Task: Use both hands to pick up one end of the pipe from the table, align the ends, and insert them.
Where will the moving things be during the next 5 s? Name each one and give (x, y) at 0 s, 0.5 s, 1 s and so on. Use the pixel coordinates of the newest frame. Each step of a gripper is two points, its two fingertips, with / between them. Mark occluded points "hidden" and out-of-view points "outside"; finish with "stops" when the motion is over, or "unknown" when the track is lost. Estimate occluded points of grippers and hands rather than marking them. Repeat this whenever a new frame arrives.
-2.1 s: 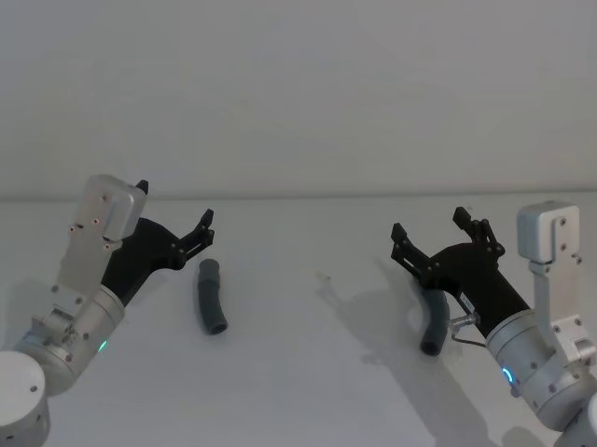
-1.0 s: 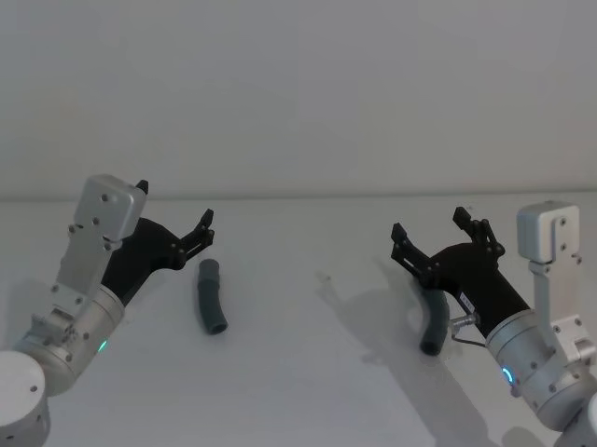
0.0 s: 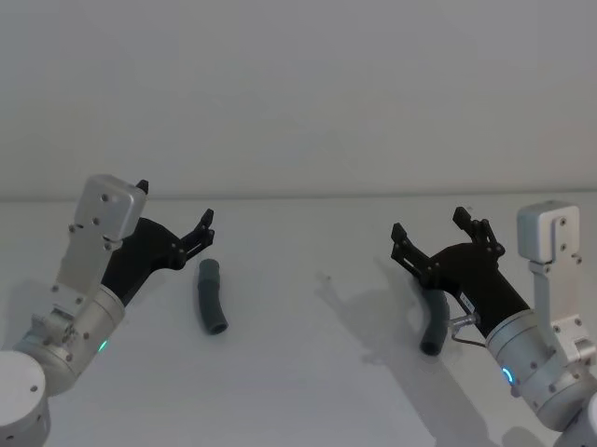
robot's left gripper: (145, 190)/(206, 221) (153, 189)/(213, 215) (152, 205)/(211, 223) (149, 230)/(207, 246) (163, 225)/(219, 243) (171, 247)/(226, 263) (168, 262)/(223, 276) stops
robot's right gripper: (392, 234)/(453, 216) (392, 234)/(453, 216) (392, 234)/(453, 216) (392, 234)/(453, 216) (392, 234)/(453, 216) (392, 234)/(453, 216) (392, 234)/(453, 216) (392, 234)/(453, 216) (392, 234)/(453, 216) (395, 242)/(455, 223) (416, 265)/(475, 247)

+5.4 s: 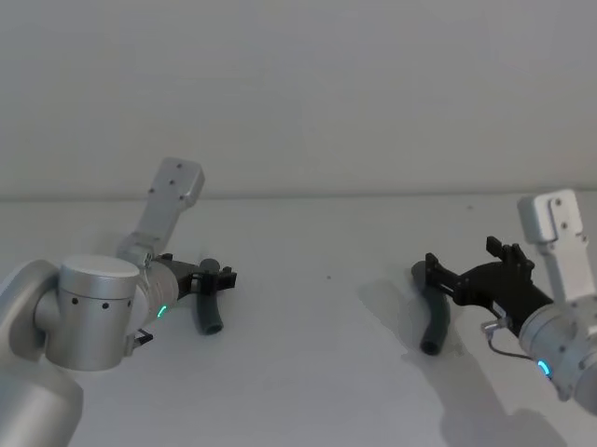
robot's left gripper: (168, 264)/(223, 279) (168, 264)/(223, 280) (168, 264)/(223, 280) (168, 264)/(223, 280) (168, 264)/(223, 280) (168, 264)/(223, 280) (168, 264)/(223, 280) (168, 264)/(223, 280) (170, 264)/(226, 278) (178, 262)/(233, 275) (181, 264)/(236, 277)
robot's right gripper: (425, 263)/(483, 245) (412, 265)/(467, 243) (401, 276)/(454, 254) (400, 284)/(453, 264) (401, 294)/(452, 276) (399, 299)/(450, 282) (406, 297)/(440, 285) (417, 294)/(431, 289) stops

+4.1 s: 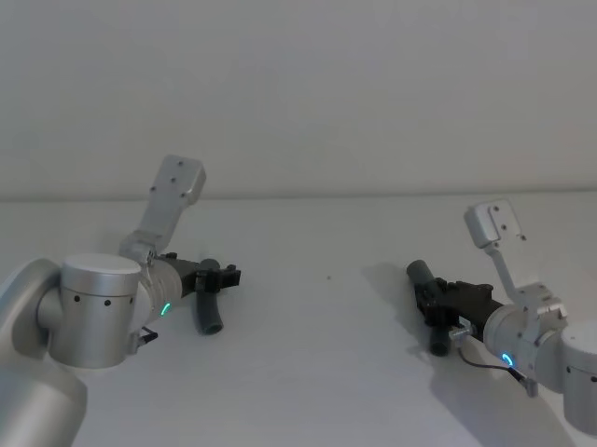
dark pipe with white connector: (208, 297) (208, 297) (208, 297) (208, 297) (208, 297) (215, 299) (215, 300) (218, 285) (229, 247) (244, 207) (258, 177)
dark curved pipe: (435, 306) (435, 306) (435, 306) (435, 306) (435, 306) (435, 306) (435, 306) (435, 306) (434, 299) (433, 284) (428, 258)
robot's left gripper: (173, 263)/(228, 277) (179, 262)/(234, 275) (182, 266)/(237, 278) (190, 276)/(245, 286) (193, 279)/(246, 288) (206, 281)/(234, 287) (210, 283)/(230, 286) (213, 270)/(233, 274) (229, 226)/(248, 233) (254, 183)/(271, 196) (277, 156)/(289, 176)
robot's right gripper: (417, 294)/(431, 290) (417, 294)/(431, 290) (417, 294)/(431, 290) (417, 294)/(431, 290) (417, 294)/(431, 290) (417, 294)/(431, 290) (417, 294)/(431, 290) (417, 294)/(431, 290) (417, 293)/(431, 288) (414, 269)/(428, 262) (405, 242)/(419, 232)

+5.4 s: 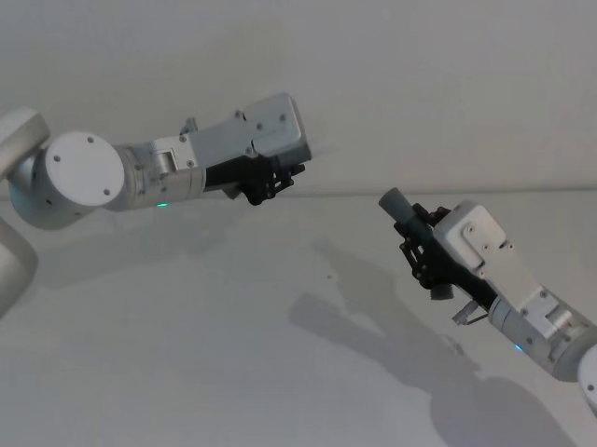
dark pipe with white connector: (269, 167) (279, 172) (280, 179) (278, 171) (293, 154) (290, 162) (286, 164) stops
dark curved pipe: (422, 241) (412, 230) (404, 227) (401, 229) (398, 223) (409, 194) (426, 183) (429, 182) (417, 180) (403, 180) (397, 175)
robot's left gripper: (291, 152)/(297, 175) (304, 168)/(301, 192) (299, 188)/(289, 210) (299, 173)/(288, 194) (314, 151)/(307, 174) (312, 159)/(307, 184) (308, 161)/(304, 186) stops
robot's right gripper: (396, 230)/(409, 217) (384, 224)/(394, 208) (376, 231)/(382, 214) (378, 240)/(380, 224) (376, 235)/(377, 218) (388, 203)/(390, 186) (407, 194)/(409, 177) (409, 194)/(411, 177) (395, 194)/(398, 176) (381, 195)/(384, 177) (375, 188)/(378, 169)

